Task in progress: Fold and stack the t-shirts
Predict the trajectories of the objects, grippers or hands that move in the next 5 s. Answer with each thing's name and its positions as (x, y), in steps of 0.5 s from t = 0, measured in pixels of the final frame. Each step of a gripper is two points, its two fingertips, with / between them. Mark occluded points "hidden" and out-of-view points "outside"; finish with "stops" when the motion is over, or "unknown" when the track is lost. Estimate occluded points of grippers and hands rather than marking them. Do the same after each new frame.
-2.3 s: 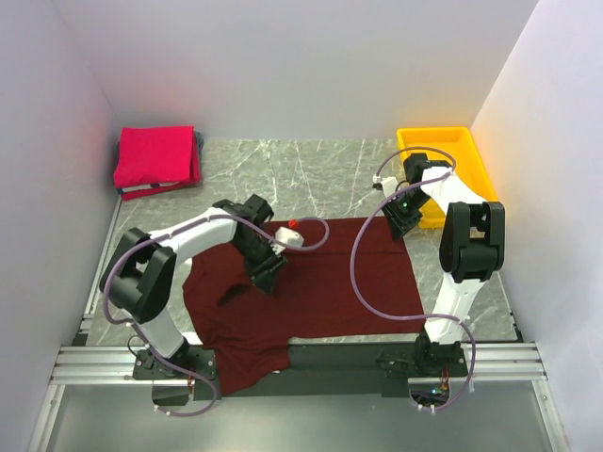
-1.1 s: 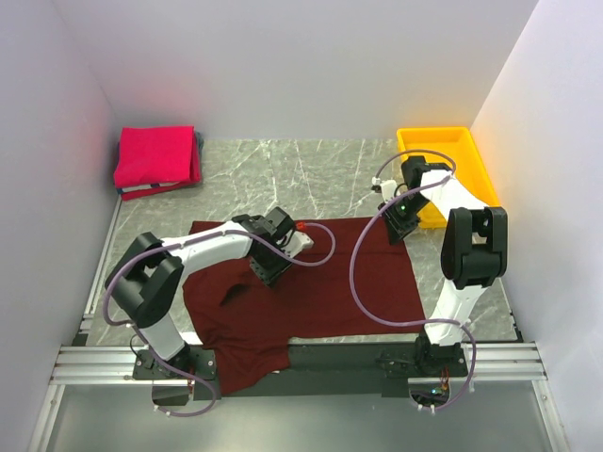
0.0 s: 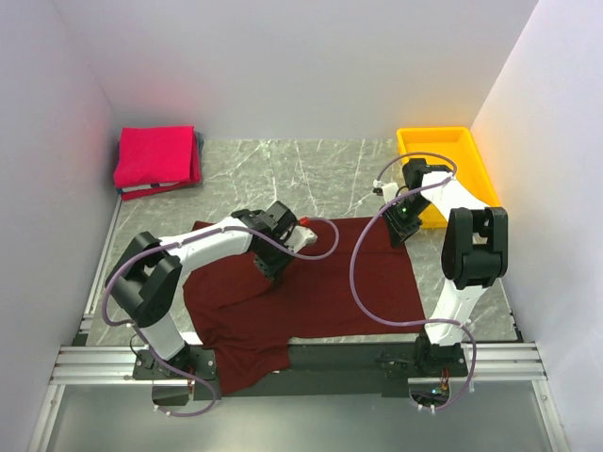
dark red t-shirt: (292, 289) (291, 284) (290, 278) (288, 267) (281, 246) stops
robot's left gripper: (276, 281)/(277, 282) (250, 248)/(259, 253) (202, 244)/(210, 243) (198, 217)/(205, 217) (191, 192)/(208, 193) (190, 236)/(206, 252) (194, 263)/(206, 278) (194, 265)/(206, 280) (199, 282)/(204, 292) (208, 293)/(211, 308) (207, 302)/(207, 302)
robot's right gripper: (393, 247)/(396, 245) (393, 242)/(396, 240) (393, 236)/(394, 236) (392, 213)/(392, 213) (378, 192)/(390, 186) (393, 258)/(399, 250) (398, 286)/(401, 280) (397, 290)/(399, 284) (400, 283)/(400, 283) (399, 279)/(399, 279) (398, 277)/(398, 277)

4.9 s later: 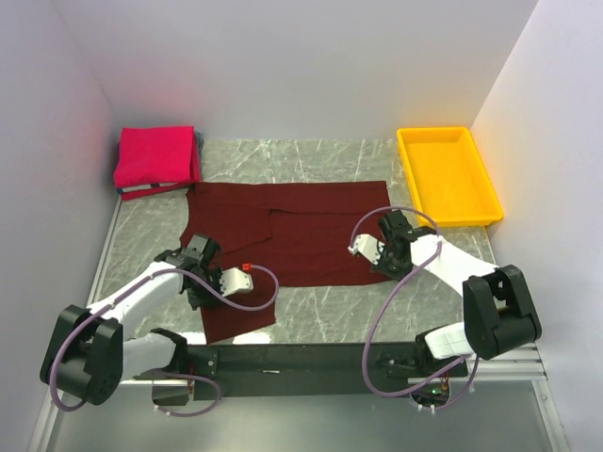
dark red t-shirt: (281, 245) (280, 243) (281, 235) (286, 225) (288, 222) stops
robot's left gripper: (207, 301)/(208, 305) (205, 297)/(205, 297) (201, 269)/(201, 269) (202, 241)/(202, 241) (207, 221)/(207, 221) (210, 217)/(210, 217) (211, 214)/(211, 214) (211, 215)/(211, 215) (206, 209)/(210, 213) (176, 227)/(187, 231) (185, 246)/(190, 247)
robot's right gripper: (398, 278)/(398, 278) (403, 275)/(403, 275) (402, 258)/(402, 258) (399, 241)/(399, 241) (397, 230)/(397, 230) (395, 222)/(395, 222) (394, 225)/(394, 225) (392, 217)/(392, 217) (393, 215)/(397, 210) (392, 235)/(400, 231) (390, 244)/(399, 242)

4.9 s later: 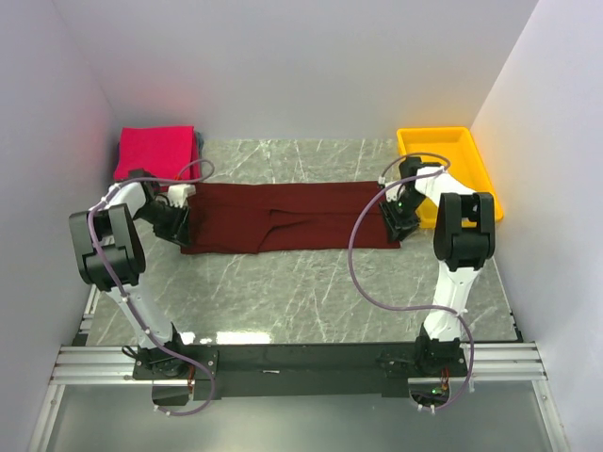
dark red t-shirt: (289, 217) (291, 233) stops
robot's left gripper: (183, 243)/(190, 245) (187, 263)/(187, 263) (175, 263)/(185, 265) (195, 267)/(202, 270) (195, 270)/(204, 273) (196, 272)/(204, 274) (198, 272)/(202, 273) (200, 271)/(200, 271) (199, 253)/(199, 253) (203, 232)/(203, 232) (205, 226)/(205, 226)
robot's right gripper: (389, 243)/(399, 241) (398, 249)/(398, 249) (392, 241)/(400, 238) (292, 247)/(298, 245) (261, 270)/(268, 268) (257, 279)/(266, 279) (256, 280)/(260, 280) (257, 280)/(257, 280) (261, 264)/(261, 264) (264, 238)/(264, 238) (265, 236)/(265, 236)

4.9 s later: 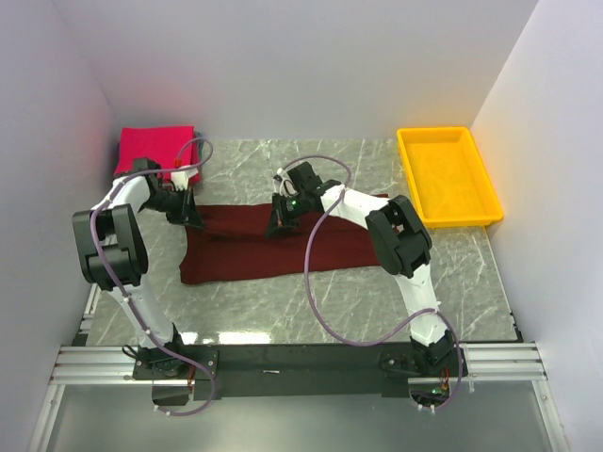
robot's left gripper: (204, 226)/(204, 226) (210, 219)/(210, 219) (211, 215)/(211, 215) (210, 235)/(210, 235) (209, 243)/(213, 243) (214, 235)/(218, 235) (208, 236)/(221, 233) (211, 250)/(221, 246) (216, 246)/(219, 245) (217, 220)/(217, 220) (215, 229)/(222, 226)
robot's right gripper: (265, 236)/(265, 236) (268, 233)/(268, 233) (267, 232)/(267, 232) (270, 237)/(270, 237) (273, 247)/(276, 248) (273, 240)/(275, 241) (261, 233)/(270, 234) (267, 245)/(277, 246) (268, 244)/(271, 245) (269, 230)/(269, 230) (271, 224)/(271, 224)

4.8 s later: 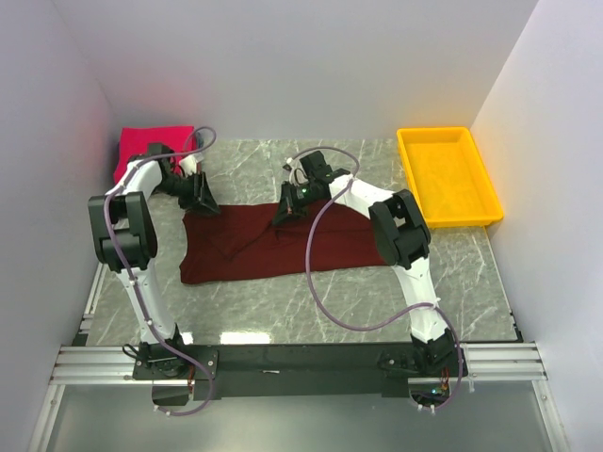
dark red t-shirt: (291, 237) (291, 237) (291, 237) (291, 238) (291, 239) (295, 247) (286, 250) (284, 253) (286, 251) stops
robot's left gripper: (214, 214)/(220, 211) (219, 245)/(225, 243) (231, 252)/(234, 252) (224, 245)/(234, 245) (220, 244)/(225, 244) (225, 227)/(228, 226) (228, 183)/(235, 184) (238, 220)/(240, 220) (265, 203)/(267, 203) (248, 186)/(253, 186) (263, 223)/(266, 222)
robot's right gripper: (272, 225)/(272, 225) (272, 224)/(272, 224) (277, 225)/(280, 226) (316, 208)/(322, 209) (361, 223)/(363, 222) (369, 257)/(369, 257) (331, 266)/(331, 265) (332, 276)/(332, 276) (315, 310)/(315, 310) (306, 215)/(309, 214) (300, 230)/(300, 230)

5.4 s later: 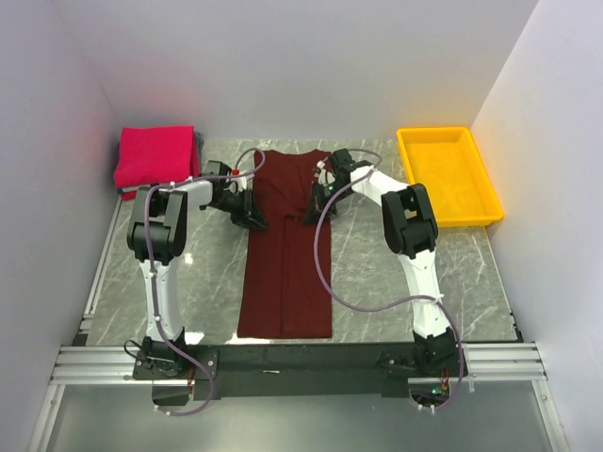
dark red t-shirt: (288, 246) (289, 234) (290, 228) stops
robot's left gripper: (266, 227)/(267, 227) (266, 216)/(268, 215) (269, 211)/(270, 210) (270, 209)/(272, 207) (259, 200)/(268, 195) (244, 208)/(255, 207) (235, 202)/(247, 204) (231, 209)/(244, 212) (222, 216)/(237, 233) (244, 242)/(244, 271) (253, 299)/(249, 311)
robot's right gripper: (304, 224)/(304, 224) (306, 208)/(306, 208) (312, 197)/(312, 197) (313, 189)/(313, 189) (316, 183)/(317, 184) (320, 193)/(320, 193) (319, 202)/(319, 202) (322, 196)/(322, 196) (334, 182)/(349, 175) (324, 260)/(328, 226) (332, 319)/(327, 303)

